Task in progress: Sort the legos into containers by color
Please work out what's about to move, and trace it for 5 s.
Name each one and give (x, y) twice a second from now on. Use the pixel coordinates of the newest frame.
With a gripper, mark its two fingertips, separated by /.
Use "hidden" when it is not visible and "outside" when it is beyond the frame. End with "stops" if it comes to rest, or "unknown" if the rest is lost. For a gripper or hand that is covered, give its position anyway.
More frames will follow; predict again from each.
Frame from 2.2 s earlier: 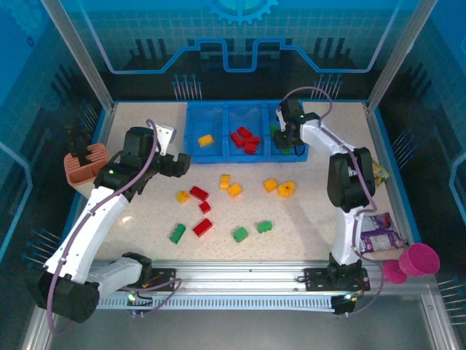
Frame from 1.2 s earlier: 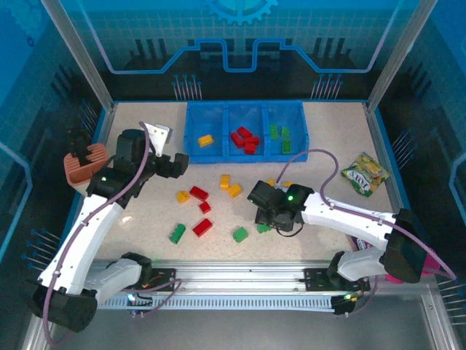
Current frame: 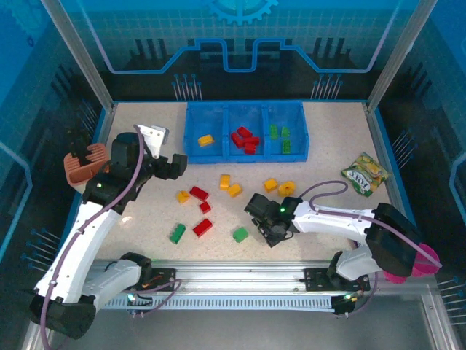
small green lego brick: hidden (264, 227) (273, 214) hidden hidden hidden (292, 133) stops
robot's right gripper: (260, 224)/(269, 237) (261, 223)/(269, 234) (272, 209)/(276, 213) (293, 154)/(299, 156) (283, 130)/(288, 130) (276, 121)/(284, 121) (280, 124)/(296, 125) (245, 196)/(266, 186) (231, 244)/(250, 227) (232, 244)/(247, 230) (242, 233)/(250, 225)

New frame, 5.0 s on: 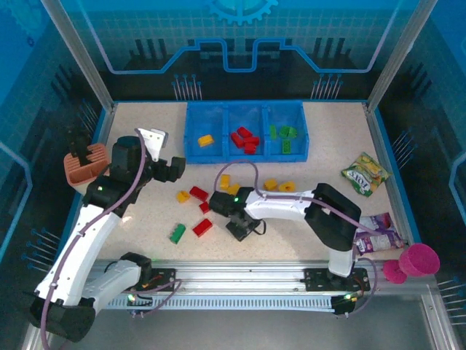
long green lego brick: (178, 233) (178, 233) (178, 233) (178, 233) (178, 233) (178, 233) (178, 233) (178, 233) (178, 233) (178, 232) (240, 148)
robot's left gripper: (151, 150)/(180, 158) (152, 150)/(180, 158) (153, 151)/(181, 159) (155, 152)/(183, 160) (155, 152)/(183, 160) (151, 150)/(180, 160) (128, 156)/(160, 164) (116, 170)/(151, 177) (117, 171)/(151, 179) (118, 170)/(152, 177) (122, 170)/(155, 172)
robot's right gripper: (242, 233)/(250, 226) (290, 143)/(301, 142) (281, 129)/(291, 127) (279, 125)/(288, 124) (277, 124)/(289, 123) (261, 128)/(276, 119) (212, 213)/(206, 189) (184, 243)/(172, 223) (183, 245)/(173, 229) (182, 234)/(180, 230) (238, 147)/(240, 142)

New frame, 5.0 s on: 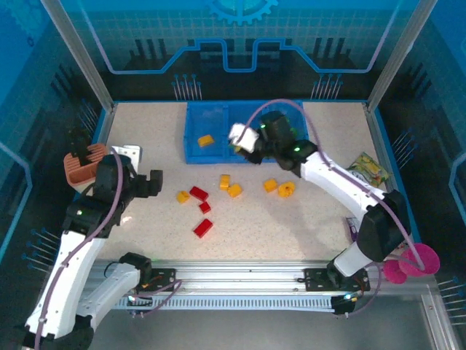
long green lego brick: (240, 148) (274, 130) (275, 137) (276, 143) stops
small yellow lego brick: (183, 196) (183, 196) (183, 196) (183, 196) hidden hidden hidden hidden hidden (167, 192) (169, 190)
robot's left gripper: (122, 170)/(154, 172) (142, 189)/(170, 183) (155, 198)/(179, 187) (166, 206)/(183, 193) (170, 204)/(180, 196) (169, 204)/(183, 194) (157, 196)/(175, 184) (154, 197)/(172, 188) (156, 197)/(172, 191) (158, 196)/(168, 192) (170, 171)/(179, 168)
robot's right gripper: (237, 148)/(239, 143) (274, 128)/(278, 125) (271, 127)/(281, 122) (269, 124)/(280, 118) (268, 120)/(280, 114) (267, 121)/(279, 114) (265, 122)/(277, 115) (265, 126)/(277, 119) (265, 126)/(277, 119) (264, 127)/(276, 119) (267, 128)/(280, 121)

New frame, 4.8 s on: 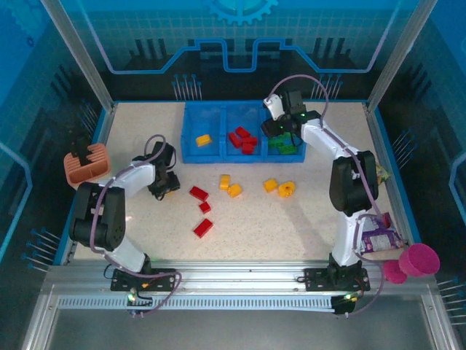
small yellow lego brick: (169, 190) hidden hidden hidden hidden (210, 128) (210, 128) (210, 128) (210, 128) (210, 128) hidden
small yellow lego brick: (270, 184) (270, 184) (270, 184) (270, 184) (270, 184) (270, 184) (270, 185) (269, 186) (267, 188) (260, 191) (252, 193)
robot's left gripper: (163, 192)/(173, 188) (186, 142)/(196, 138) (202, 135)/(211, 132) (199, 128)/(212, 124) (209, 117)/(226, 120) (270, 170)/(282, 184) (286, 174)/(298, 189) (281, 180)/(293, 194) (281, 183)/(289, 192) (271, 168)/(279, 175) (214, 117)/(225, 120)
robot's right gripper: (265, 128)/(277, 121) (274, 133)/(287, 125) (278, 135)/(293, 127) (278, 136)/(293, 128) (284, 134)/(310, 123) (308, 130)/(339, 124) (306, 139)/(336, 131) (303, 138)/(333, 131) stops

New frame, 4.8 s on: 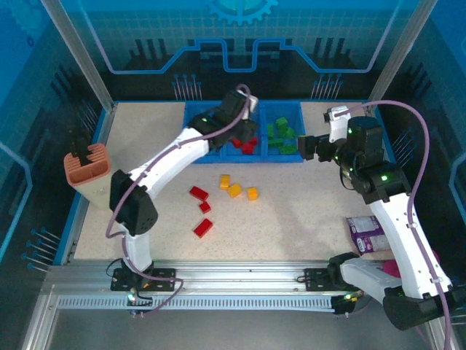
robot's left gripper: (240, 124)/(251, 128) (202, 119)/(212, 121) (202, 126)/(213, 127) (195, 125)/(210, 127) (228, 150)/(241, 154) (241, 185)/(253, 184) (247, 191)/(260, 189) (247, 191)/(260, 189) (244, 196)/(257, 194) (246, 197)/(254, 197) (233, 169)/(241, 170)
robot's right gripper: (303, 137)/(333, 130) (301, 137)/(331, 130) (298, 138)/(327, 131) (295, 138)/(323, 132) (294, 141)/(322, 134) (293, 146)/(320, 140) stops

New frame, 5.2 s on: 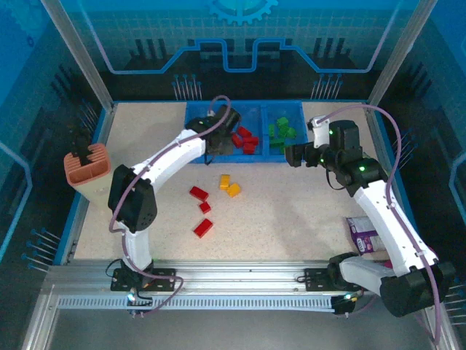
robot's left gripper: (215, 148)/(223, 148) (203, 129)/(210, 129) (199, 126)/(210, 127) (194, 136)/(208, 143) (222, 178)/(232, 188) (231, 181)/(240, 192) (232, 184)/(238, 192) (233, 187)/(237, 193) (212, 133)/(218, 136) (198, 129)/(205, 130) (194, 126)/(207, 127)
robot's right gripper: (289, 149)/(316, 142) (287, 151)/(313, 145) (287, 152)/(312, 146) (284, 152)/(309, 145) (279, 151)/(304, 143) stops

